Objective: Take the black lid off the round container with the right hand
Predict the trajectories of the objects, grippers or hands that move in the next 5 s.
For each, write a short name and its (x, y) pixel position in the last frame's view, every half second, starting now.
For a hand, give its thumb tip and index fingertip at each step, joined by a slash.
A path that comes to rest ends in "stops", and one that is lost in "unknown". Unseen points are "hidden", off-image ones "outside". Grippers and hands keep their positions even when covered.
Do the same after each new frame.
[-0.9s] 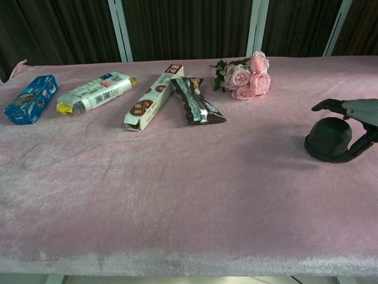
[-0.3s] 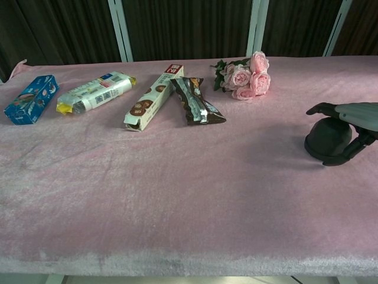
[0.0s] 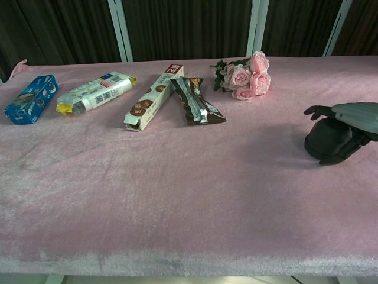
black dome-shaped lid: (329, 137) (330, 137) (333, 124) (339, 84) (353, 90) (356, 70) (343, 83) (334, 126) (327, 137) stops
round black container base: (326, 146) (327, 146) (328, 134) (331, 97) (346, 102) (346, 82) (332, 95) (327, 138) (324, 147) stops
right robot hand: (320, 163)/(305, 113) (319, 163)/(312, 128) (319, 148)/(317, 115) (322, 112)/(322, 75) (338, 117)/(336, 80) (336, 97)/(335, 58) (324, 110)/(320, 74) (324, 153)/(312, 123) (330, 157)/(312, 120) (337, 149)/(315, 93) (334, 148)/(324, 113)

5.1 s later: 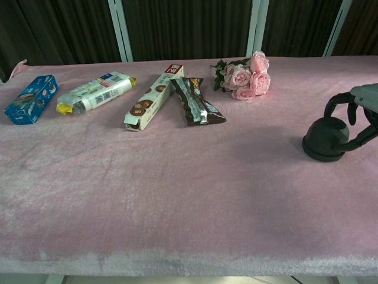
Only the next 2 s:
black dome-shaped lid: (327, 137) (335, 116) (377, 137) (377, 149) (377, 149)
right robot hand: (333, 148)/(326, 117) (342, 127)/(340, 95) outside outside outside

